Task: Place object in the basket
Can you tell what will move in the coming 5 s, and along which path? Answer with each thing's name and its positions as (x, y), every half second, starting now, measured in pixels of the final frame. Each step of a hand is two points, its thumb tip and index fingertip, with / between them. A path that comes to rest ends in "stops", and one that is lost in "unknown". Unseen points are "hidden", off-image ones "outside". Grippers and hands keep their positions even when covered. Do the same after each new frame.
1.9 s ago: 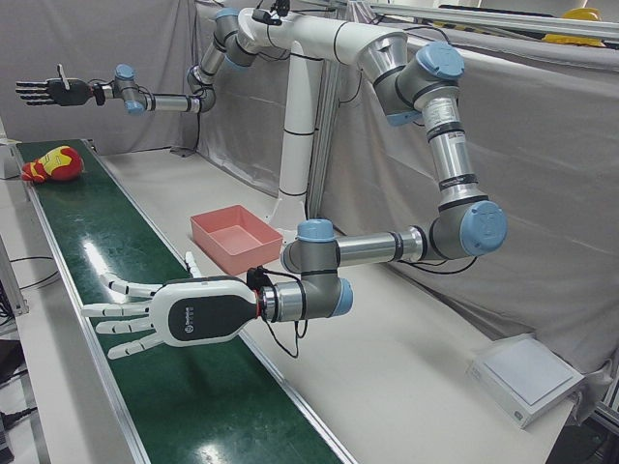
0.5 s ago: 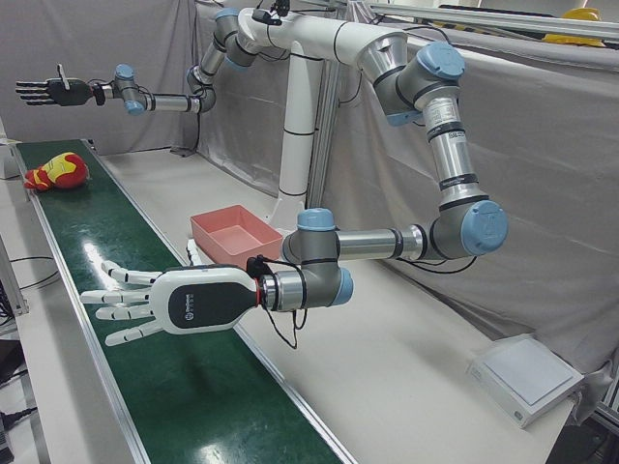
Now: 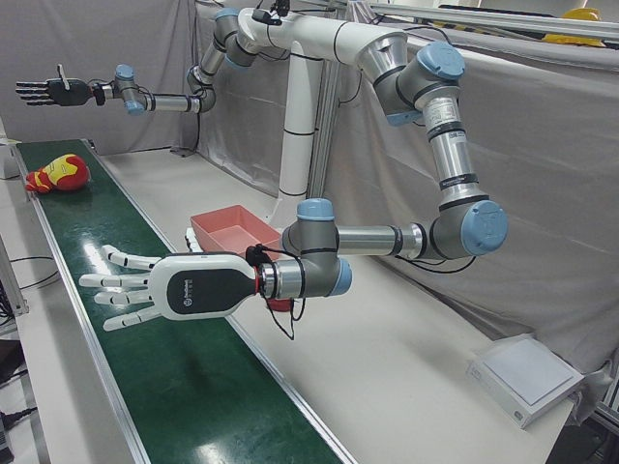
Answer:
red and yellow plush toy: (60, 174) (62, 177) (64, 180) (65, 182) (66, 185) (67, 188) (70, 192) (71, 195) (73, 198) (74, 201) (76, 203)
right robot hand: (189, 229)/(103, 248) (192, 226)/(105, 245) (194, 222)/(106, 241) (194, 225)/(108, 245) (194, 227)/(109, 249) (195, 230)/(107, 254) (197, 237)/(98, 264) (197, 236)/(100, 263) stops

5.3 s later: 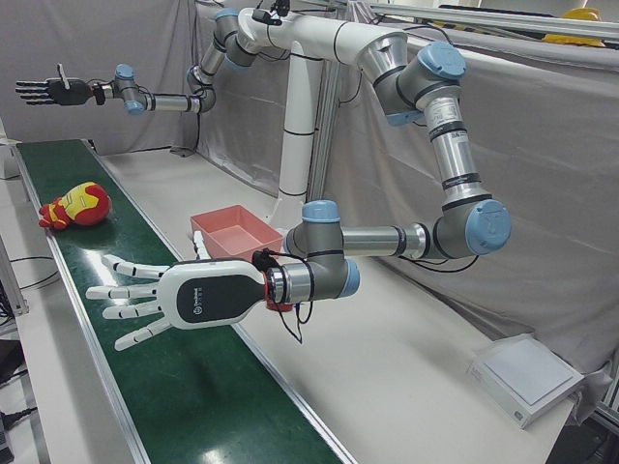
red and yellow plush toy: (77, 206) (79, 210) (81, 214) (84, 218) (86, 222) (88, 225) (91, 230) (93, 234) (95, 239) (98, 244) (101, 249)
right robot hand: (196, 232)/(103, 258) (196, 233)/(103, 259) (196, 233)/(103, 259) (196, 234)/(103, 259) (197, 234)/(104, 260) (198, 235)/(106, 261) (197, 234)/(105, 260) (192, 233)/(101, 253) (187, 232)/(97, 247) (180, 225)/(99, 231) (169, 210)/(108, 205)

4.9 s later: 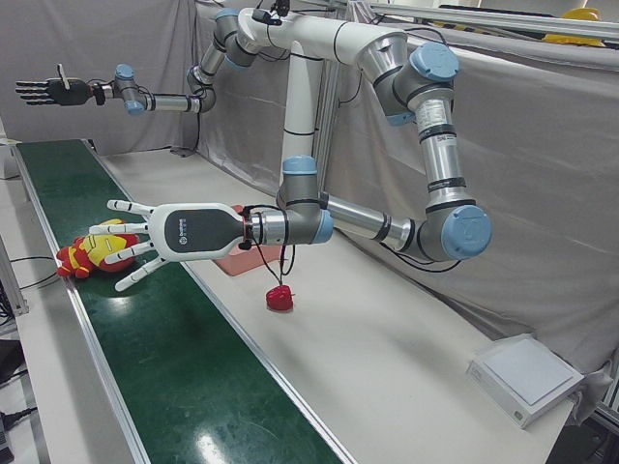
red and yellow plush toy: (101, 248) (103, 254) (106, 259) (108, 264) (112, 270) (115, 276) (126, 275) (131, 251) (151, 230) (182, 214) (214, 198)
right robot hand: (170, 209)/(108, 204) (160, 218)/(103, 215) (151, 226)/(98, 225) (141, 235)/(93, 236) (138, 241)/(91, 244) (134, 247)/(88, 252) (135, 252)/(102, 258) (139, 231)/(106, 237) (159, 213)/(125, 219) (189, 201)/(156, 206) (219, 189)/(188, 193)

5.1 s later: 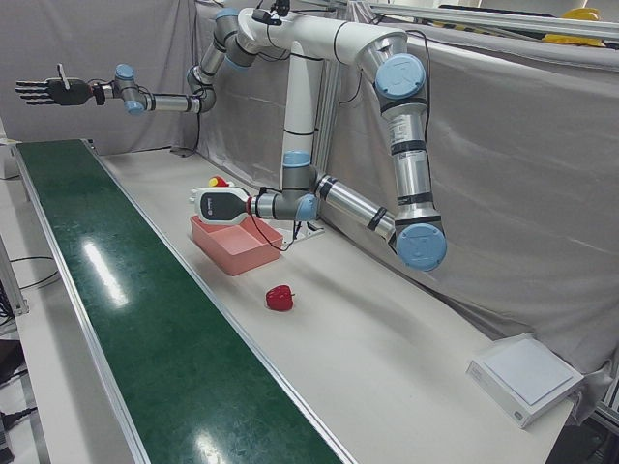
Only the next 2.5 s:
red and yellow plush toy: (218, 196) (229, 211) (240, 226) (248, 237) (245, 238) (241, 239)
right robot hand: (222, 188)/(192, 191) (235, 190)/(200, 195) (247, 192)/(209, 199) (255, 191)/(214, 199) (251, 182)/(210, 193) (247, 174)/(206, 186)

